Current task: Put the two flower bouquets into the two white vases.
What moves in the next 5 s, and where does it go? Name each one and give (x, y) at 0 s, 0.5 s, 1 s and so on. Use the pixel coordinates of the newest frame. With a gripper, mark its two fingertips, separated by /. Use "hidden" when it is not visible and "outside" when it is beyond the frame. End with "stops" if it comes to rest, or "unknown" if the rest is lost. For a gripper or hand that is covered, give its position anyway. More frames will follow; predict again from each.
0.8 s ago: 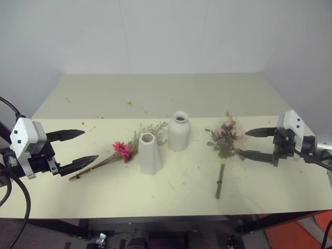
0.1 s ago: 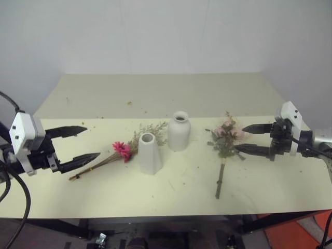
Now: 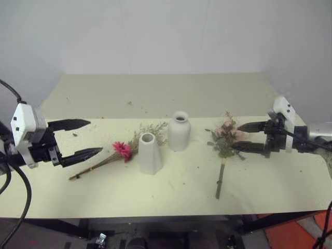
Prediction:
pale pink rose bouquet: (226, 145) (226, 145) (226, 145) (218, 143) (228, 111) (237, 51) (213, 23) (189, 30) (183, 46) (183, 63) (182, 74)
left gripper: (91, 122)/(103, 148) (106, 115)/(114, 141) (110, 118)/(116, 146) (110, 120)/(115, 149) (107, 114)/(114, 142) (108, 103)/(117, 127) (108, 98)/(119, 119) (106, 99)/(118, 120) (105, 101)/(117, 122) (104, 103)/(116, 124) (98, 114)/(110, 133)
right gripper: (237, 129)/(230, 146) (228, 144)/(225, 152) (216, 160)/(226, 161) (214, 162)/(223, 162) (223, 130)/(227, 133) (221, 83)/(223, 87) (197, 61)/(199, 65) (179, 72)/(178, 75) (179, 85)/(173, 91) (185, 93)/(173, 105) (194, 103)/(184, 121)

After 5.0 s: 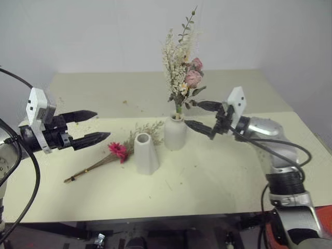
magenta flower and dried grass bouquet: (120, 150) (122, 150) (125, 150) (122, 151) (114, 127) (99, 67) (110, 37) (141, 49) (146, 63) (151, 85) (154, 104)
left gripper: (98, 114)/(110, 133) (94, 145)/(101, 167) (94, 150)/(100, 170) (96, 157)/(99, 167) (91, 146)/(93, 150) (96, 106)/(98, 109) (125, 85)/(128, 88) (150, 99)/(152, 102) (152, 113)/(154, 116) (143, 125)/(149, 134) (114, 136)/(127, 152)
right gripper: (194, 103)/(184, 121) (198, 111)/(196, 134) (198, 114)/(199, 141) (198, 117)/(200, 144) (200, 120)/(201, 146) (205, 127)/(205, 151) (208, 132)/(208, 157) stops

